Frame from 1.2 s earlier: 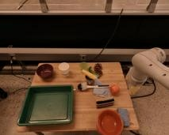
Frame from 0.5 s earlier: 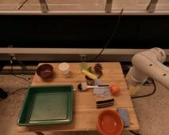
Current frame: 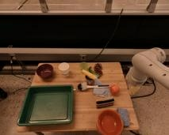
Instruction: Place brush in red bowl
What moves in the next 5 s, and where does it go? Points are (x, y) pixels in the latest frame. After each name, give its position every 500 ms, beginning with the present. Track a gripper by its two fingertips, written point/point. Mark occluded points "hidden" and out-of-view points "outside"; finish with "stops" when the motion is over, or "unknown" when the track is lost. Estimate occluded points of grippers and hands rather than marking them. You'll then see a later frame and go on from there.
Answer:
white dish brush with black bristles: (91, 87) (91, 87) (91, 87) (91, 87) (91, 87) (91, 87) (91, 87) (91, 87) (92, 87) (93, 85) (96, 83)
light blue cloth: (101, 89) (101, 89) (101, 89) (101, 89) (101, 89) (101, 89) (101, 89) (101, 90) (102, 89) (102, 86) (104, 83)
robot's right gripper: (130, 96)/(125, 80) (130, 96)/(125, 80) (130, 96)/(125, 80) (122, 95)/(118, 81) (110, 92)/(107, 79) (106, 91)/(103, 80) (103, 94)/(100, 83) (101, 92)/(99, 84) (101, 88)/(101, 87) (103, 84)/(103, 83) (104, 81)/(104, 80)

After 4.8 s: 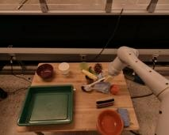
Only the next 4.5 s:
white dish brush with black bristles: (93, 84) (99, 83) (105, 83) (108, 84) (111, 91) (115, 97) (117, 103) (115, 107) (114, 110) (112, 111)
light blue cloth: (102, 84) (107, 81) (114, 80) (116, 81) (120, 87) (123, 92) (125, 98) (124, 101) (123, 105) (122, 105)
robot's right gripper: (103, 82)/(103, 81) (108, 79)/(107, 79) (114, 79)/(114, 78) (117, 80)/(117, 79) (121, 83)/(121, 82) (126, 89)/(125, 88) (128, 97)/(127, 96) (127, 105)/(122, 101) (129, 108)/(117, 95) (128, 107)/(115, 92)

